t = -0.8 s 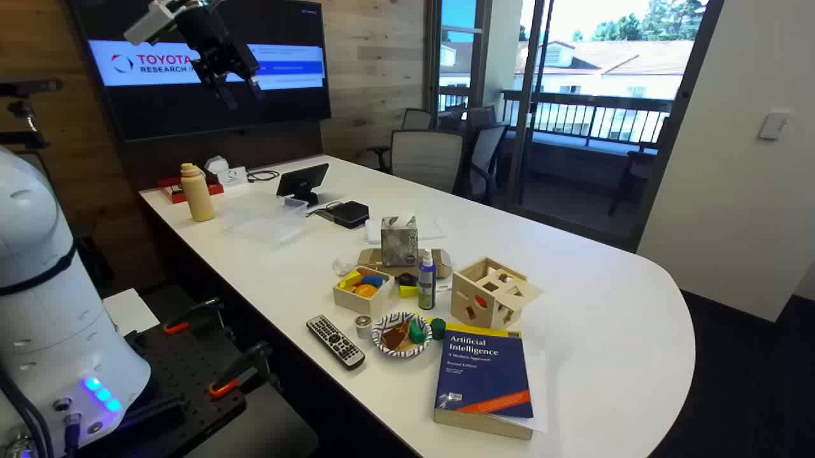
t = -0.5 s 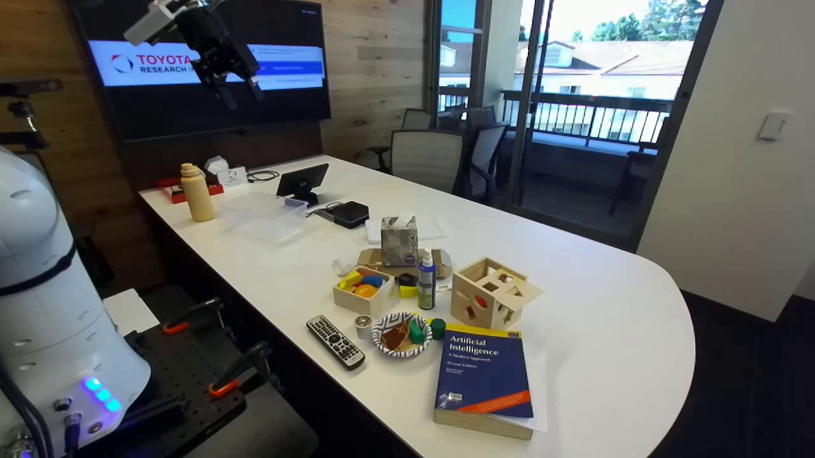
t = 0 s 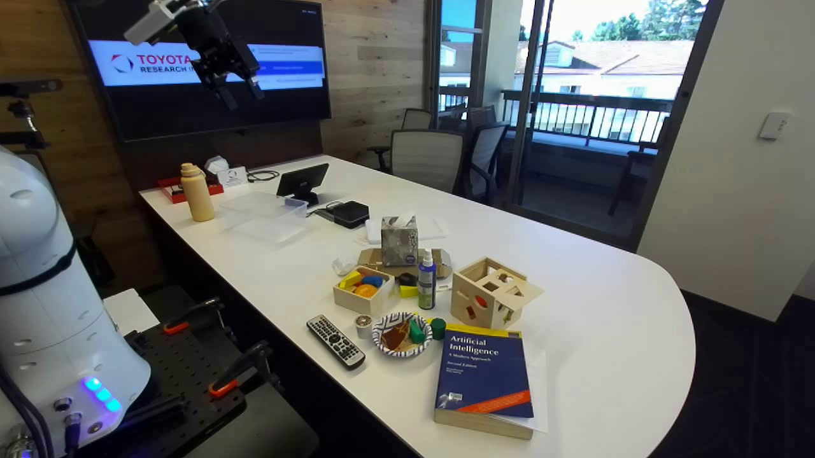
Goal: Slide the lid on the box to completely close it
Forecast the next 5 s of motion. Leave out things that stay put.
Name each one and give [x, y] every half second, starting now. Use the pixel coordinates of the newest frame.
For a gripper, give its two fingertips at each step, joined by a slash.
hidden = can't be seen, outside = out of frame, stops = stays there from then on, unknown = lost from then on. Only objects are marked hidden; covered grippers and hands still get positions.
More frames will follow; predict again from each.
gripper: [261, 98]/[235, 108] [329, 112]/[304, 120] [415, 132]/[389, 136] [492, 160]/[464, 159] [531, 211]/[502, 203] [534, 259]/[507, 244] [519, 288]/[495, 269] [520, 299]/[498, 277] [519, 312]/[498, 289] [516, 315]/[496, 292] [512, 309]/[493, 287]

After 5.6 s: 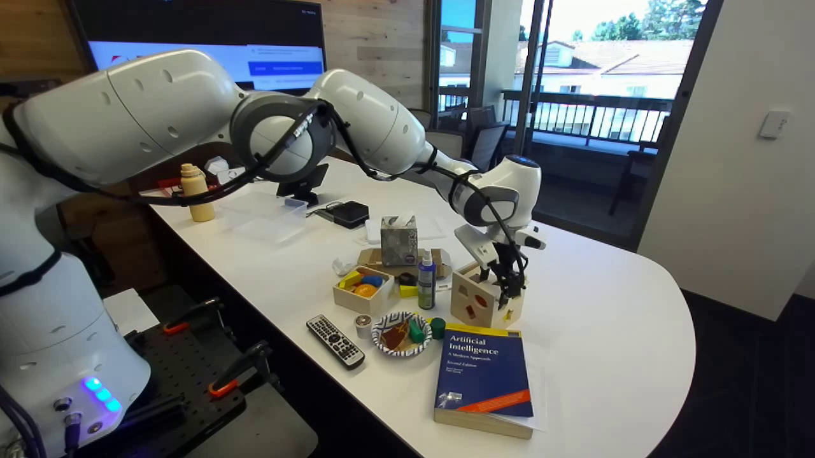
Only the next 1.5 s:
gripper: [503, 302]/[484, 281] [497, 298]/[479, 276] [507, 274]/[487, 255] [478, 220]/[457, 207]

